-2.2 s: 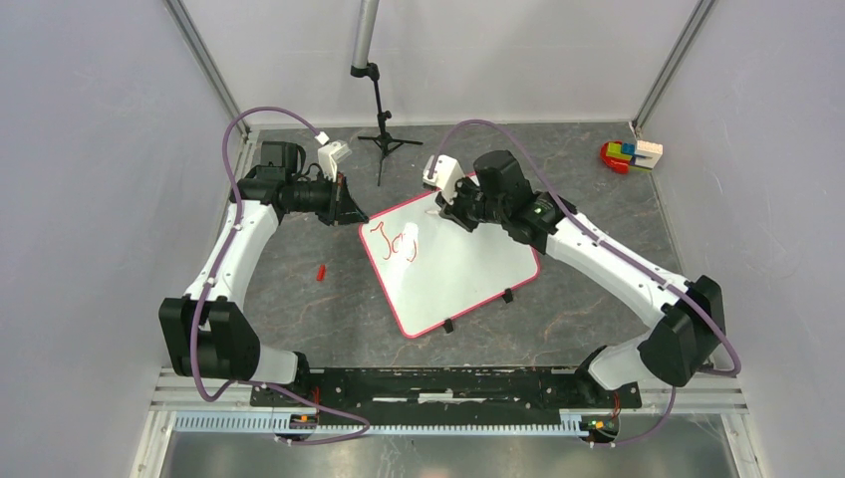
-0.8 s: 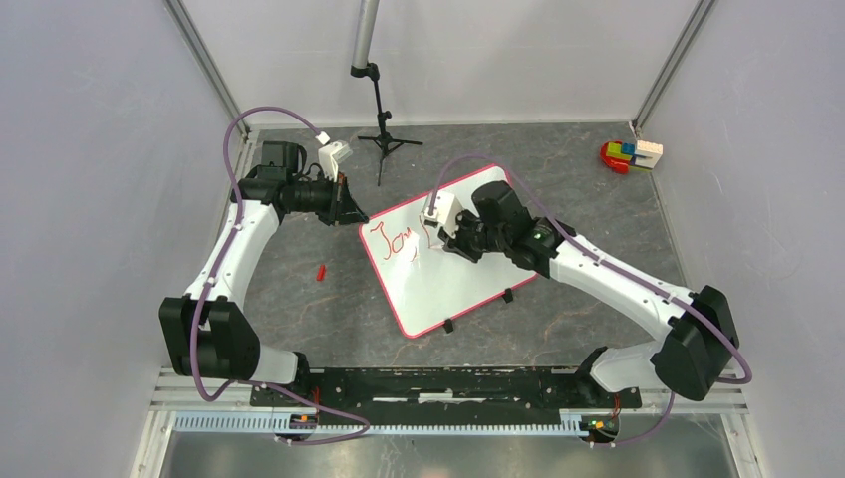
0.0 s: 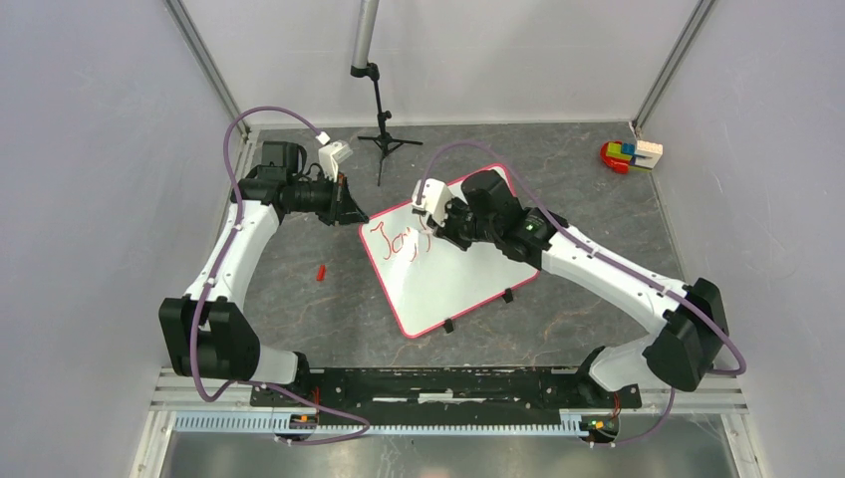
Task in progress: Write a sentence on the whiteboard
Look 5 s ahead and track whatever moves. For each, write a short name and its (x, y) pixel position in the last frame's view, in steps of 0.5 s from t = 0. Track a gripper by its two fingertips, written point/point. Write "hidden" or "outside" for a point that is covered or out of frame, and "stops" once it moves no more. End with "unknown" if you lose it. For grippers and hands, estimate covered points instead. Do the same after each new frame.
red whiteboard marker: (440, 234) (444, 228) (448, 226) (448, 226) (450, 223) (452, 226) (454, 229) (451, 221) (448, 218) (451, 219) (459, 220)
robot's right gripper: (435, 230)/(436, 228) (442, 224)/(442, 222) (445, 220)/(446, 218) (446, 219)/(447, 217) (450, 216)/(451, 214) (450, 222)/(451, 219) (455, 227)/(455, 225) (451, 212)/(451, 210) (448, 213)/(449, 211) (449, 213)/(450, 211) (460, 215)/(461, 213)

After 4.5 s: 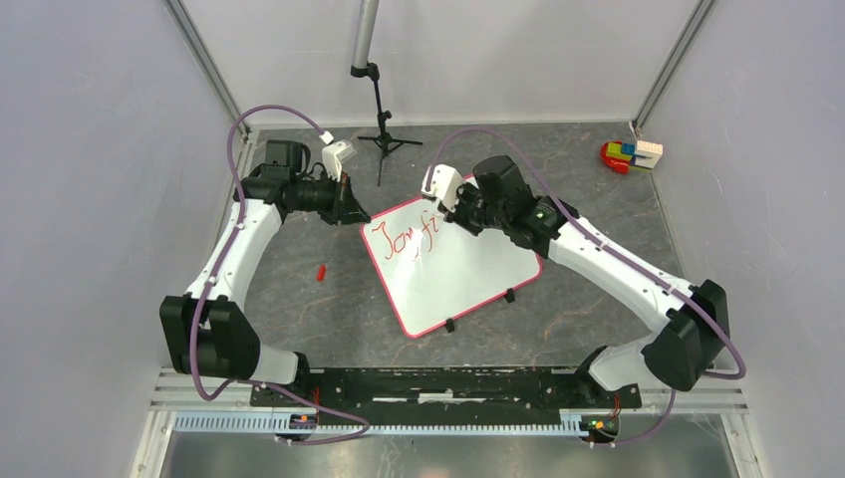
robot's right gripper: (449, 214)/(450, 212) (460, 214)/(461, 212) (457, 217)/(458, 215) (455, 219)/(456, 217) (458, 228)/(459, 226) (455, 217)/(456, 215) (459, 217)/(460, 215) (463, 223)/(464, 222) (467, 214)/(468, 212) (462, 208)/(463, 206) (461, 218)/(462, 216)

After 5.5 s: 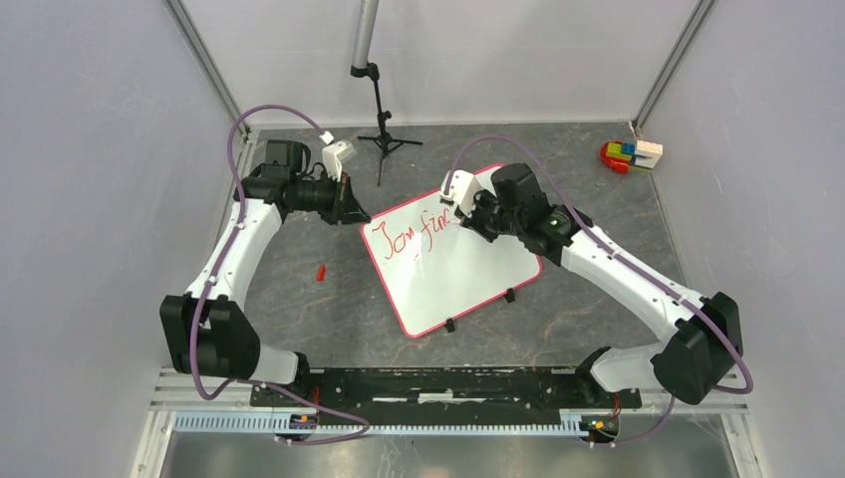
red whiteboard marker: (466, 224) (462, 210) (464, 209) (469, 220) (474, 222) (482, 212) (479, 211) (476, 211) (475, 212) (476, 217) (478, 224)
robot's right gripper: (465, 220)/(466, 218) (465, 199)/(466, 197) (464, 197)/(465, 195) (467, 217)/(468, 215) (470, 222)/(471, 220) (479, 210)/(480, 208) (477, 206)/(478, 204) (474, 208)/(475, 206) (469, 208)/(470, 206) (472, 215)/(473, 213) (477, 222)/(478, 220)

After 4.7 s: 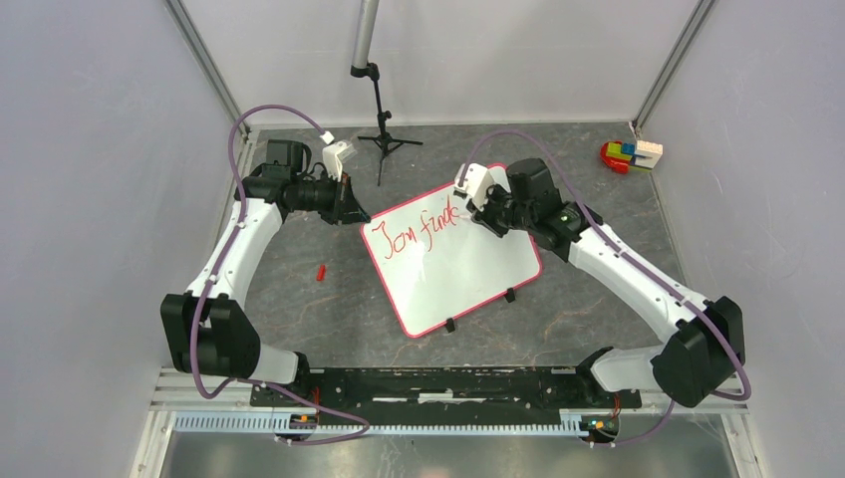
red whiteboard marker: (477, 219) (478, 227) (474, 228) (479, 222) (485, 213) (490, 206) (489, 204) (491, 207) (491, 202) (493, 198) (498, 219)
robot's right gripper: (475, 215)/(476, 213) (475, 224)/(476, 222) (471, 226)/(471, 224) (465, 268)/(465, 266) (488, 211)/(489, 209) (488, 205)/(489, 203) (489, 199)/(490, 197) (492, 207)/(493, 205) (494, 197)/(495, 195) (494, 193)/(496, 191) (496, 217)/(497, 215)

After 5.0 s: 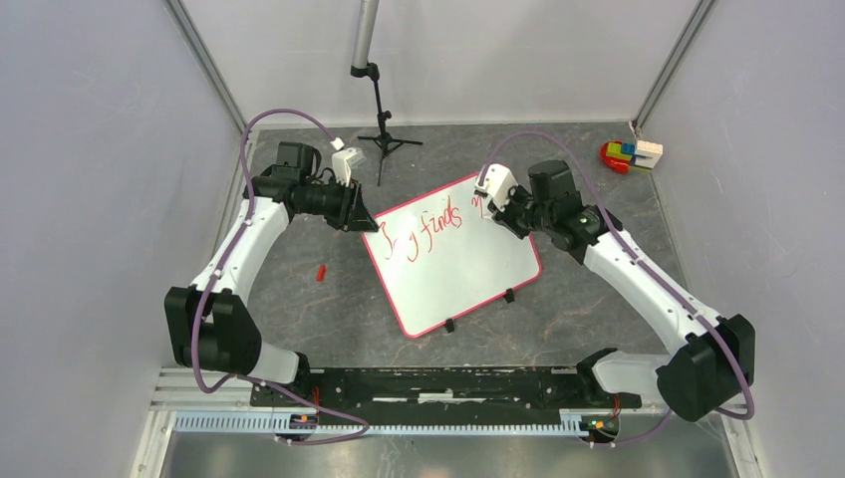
red whiteboard marker: (498, 219) (500, 210) (503, 201) (504, 198) (504, 201) (504, 205) (504, 205) (504, 205) (504, 204) (505, 200) (505, 196)
robot's right gripper: (496, 217)/(497, 215) (488, 204)/(489, 202) (505, 192)/(507, 191) (503, 194)/(504, 193) (498, 198)/(499, 196) (502, 204)/(503, 202) (505, 199)/(506, 197) stops

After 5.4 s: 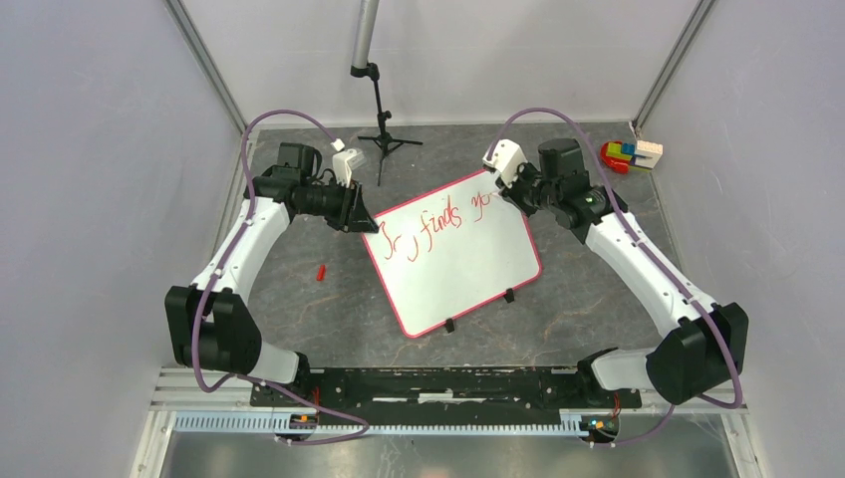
red whiteboard marker: (504, 195) (507, 200) (508, 201) (509, 193) (512, 202) (514, 200) (503, 216) (469, 267) (453, 287) (440, 286) (436, 288)
robot's right gripper: (507, 193)/(508, 192) (509, 200)/(510, 198) (514, 201)/(515, 199) (514, 190)/(515, 188) (516, 200)/(518, 198) (522, 202)/(523, 200) (503, 202)/(504, 200) (467, 275)/(467, 273) (451, 282)/(451, 280) (438, 282)/(439, 280) (439, 280)/(439, 278)

